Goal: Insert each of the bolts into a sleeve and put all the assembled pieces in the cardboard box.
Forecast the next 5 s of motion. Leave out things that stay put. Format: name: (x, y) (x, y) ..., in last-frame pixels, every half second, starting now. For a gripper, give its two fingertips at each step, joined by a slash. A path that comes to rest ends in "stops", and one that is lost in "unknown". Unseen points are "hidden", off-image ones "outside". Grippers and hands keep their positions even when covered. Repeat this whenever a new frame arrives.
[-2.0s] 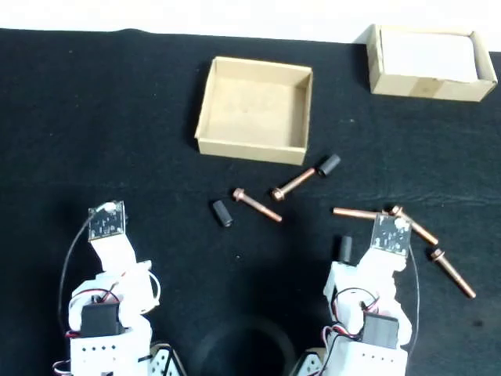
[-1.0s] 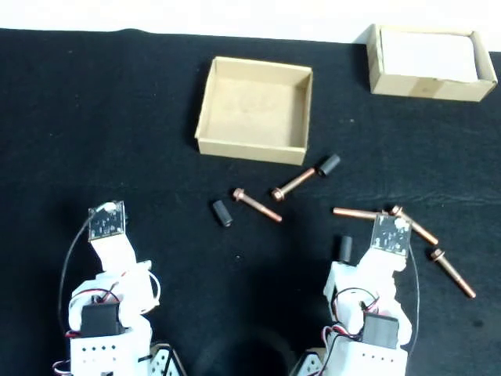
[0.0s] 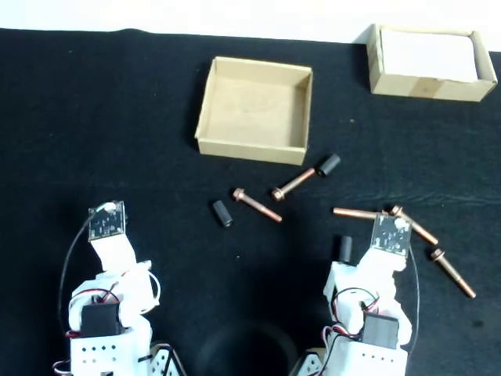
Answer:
left gripper: (117, 227)/(125, 226) (117, 227)/(125, 226) (117, 227)/(125, 226) (117, 227)/(125, 226) (117, 227)/(125, 226) (113, 220)/(122, 218) (108, 211)/(118, 209) (105, 206)/(114, 204) (103, 206)/(112, 205) (104, 226)/(114, 223) (94, 237)/(111, 232)
right gripper: (366, 249)/(376, 251) (366, 249)/(376, 251) (366, 249)/(376, 251) (366, 249)/(376, 251) (366, 249)/(376, 251) (366, 249)/(376, 251) (366, 249)/(376, 251) (366, 249)/(376, 251) (364, 245)/(374, 247) (356, 230)/(367, 230) (339, 222)/(354, 219)

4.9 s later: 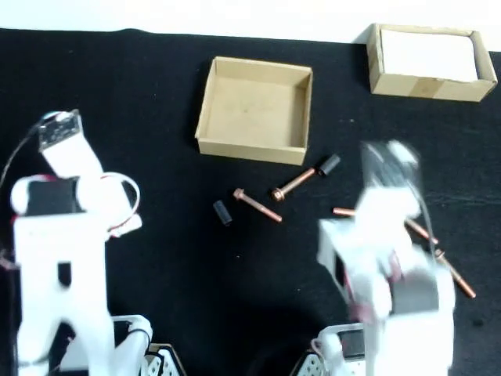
copper bolt: (257, 205) (257, 205) (257, 205) (257, 205) (257, 205) (257, 205) (257, 205) (257, 205) (260, 200) (260, 192) (253, 184)
left gripper: (95, 235)/(110, 230) (89, 247)/(114, 242) (88, 240)/(116, 234) (93, 239)/(120, 230) (96, 239)/(124, 230) (98, 238)/(127, 230) (154, 198)/(183, 196) (220, 204)/(247, 201) (241, 205)/(264, 199) (245, 196)/(266, 190) (242, 180)/(259, 176)
right gripper: (354, 223)/(368, 222) (277, 217)/(296, 209) (228, 217)/(249, 204) (216, 218)/(234, 207) (223, 201)/(239, 192) (232, 180)/(247, 172) (319, 195)/(335, 192) (364, 236)/(380, 237) (370, 246)/(385, 247) (366, 244)/(382, 245) (359, 239)/(375, 239)

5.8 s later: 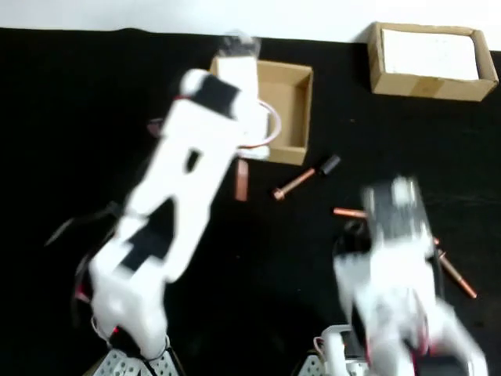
black sleeve: (355, 230) (343, 223) (330, 184) (319, 180) hidden hidden hidden hidden (323, 181) (332, 137) hidden
copper bolt: (242, 171) (224, 164) (253, 140) (299, 128) (326, 139) (320, 155) (317, 175) (315, 188) (323, 177) (333, 131) (297, 124)
left gripper: (236, 154)/(249, 155) (220, 152)/(234, 155) (247, 134)/(262, 139) (292, 120)/(307, 129) (318, 132)/(334, 139) (313, 148)/(329, 156) (310, 168)/(325, 177) (293, 175)/(316, 194) (239, 175)/(264, 195) (150, 183)/(160, 184) (106, 187)/(114, 187)
right gripper: (346, 232)/(363, 230) (334, 224)/(352, 222) (321, 186)/(339, 183) (310, 183)/(327, 180) (310, 183)/(327, 180) (309, 183)/(326, 181) (307, 189)/(324, 186) (306, 193)/(323, 190) (314, 181)/(332, 179) (323, 138)/(342, 135) (288, 119)/(301, 111)

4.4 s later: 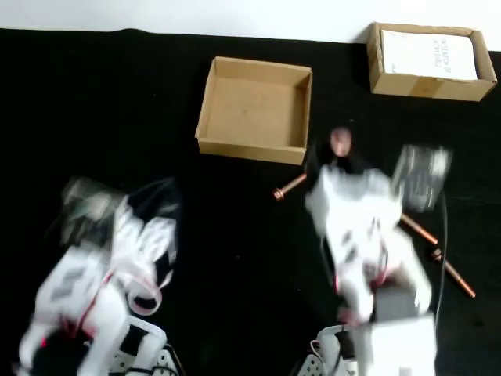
black sleeve: (340, 155) (318, 99) hidden hidden (262, 133) (261, 137) (258, 141) stops
copper bolt: (340, 149) (304, 114) (283, 143) hidden (262, 133) (259, 137) (255, 141) (252, 144) stops
left gripper: (164, 181)/(175, 183) (111, 187)/(120, 187) (98, 193)/(106, 193) (103, 204)/(110, 202) (106, 209)/(114, 207) (107, 220)/(115, 218) (108, 232)/(116, 229) (108, 241)/(116, 238) stops
right gripper: (330, 156)/(349, 154) (295, 113)/(310, 107) (270, 135)/(280, 123) (277, 148)/(292, 135) (310, 165)/(336, 160) (324, 191)/(350, 189) (332, 220)/(357, 219) (338, 243)/(363, 243) (337, 245)/(362, 246) (336, 247)/(361, 248) (336, 247)/(359, 250)

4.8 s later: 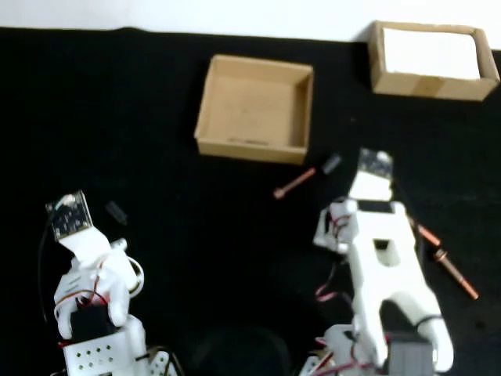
left gripper: (108, 241)/(116, 238) (108, 241)/(115, 238) (117, 236)/(126, 234) (143, 224)/(152, 223) (168, 211)/(179, 211) (302, 199)/(314, 208) (376, 228)/(382, 245) (393, 236)/(398, 254) (389, 225)/(396, 242) (331, 165)/(345, 175) (256, 134)/(277, 135)
right gripper: (335, 248)/(360, 250) (338, 247)/(358, 250) (361, 253)/(377, 258) (416, 267)/(429, 275) (470, 282)/(481, 293) outside outside outside outside outside (430, 247)/(445, 259)

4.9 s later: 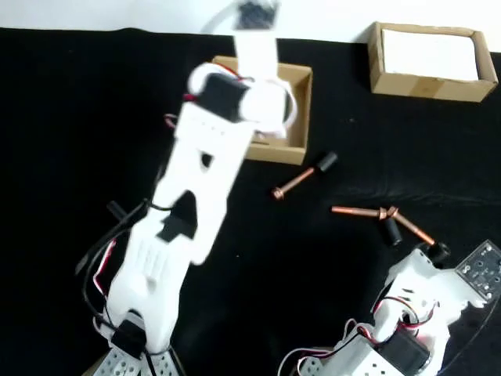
black sleeve: (438, 252) (438, 252) (438, 252) (438, 252) (438, 252) (438, 252) (437, 252) (437, 251) (437, 251) (437, 251) (389, 242)
copper bolt: (293, 184) (293, 184) (293, 184) (289, 180) (279, 171) (267, 163) (249, 166) (239, 167) (239, 167) (236, 165) (232, 144)
open shallow cardboard box: (254, 110) (254, 110) (254, 110) (254, 108) (251, 104) (250, 100) stops
left gripper: (254, 129)/(276, 131) (263, 152)/(285, 151) (272, 174)/(295, 172) (273, 182)/(294, 177) (264, 170)/(278, 164) (255, 161)/(265, 154) (244, 161)/(261, 161) (236, 161)/(256, 167) (234, 161)/(252, 168) (232, 157)/(246, 162) (228, 134)/(241, 138)
right gripper: (430, 247)/(445, 259) (430, 247)/(445, 259) (430, 247)/(445, 259) (430, 247)/(445, 259) (430, 247)/(445, 259) (430, 247)/(444, 259) (429, 246)/(444, 259) (428, 246)/(443, 258) (428, 246)/(443, 258) (428, 246)/(443, 258) (380, 241)/(396, 247)

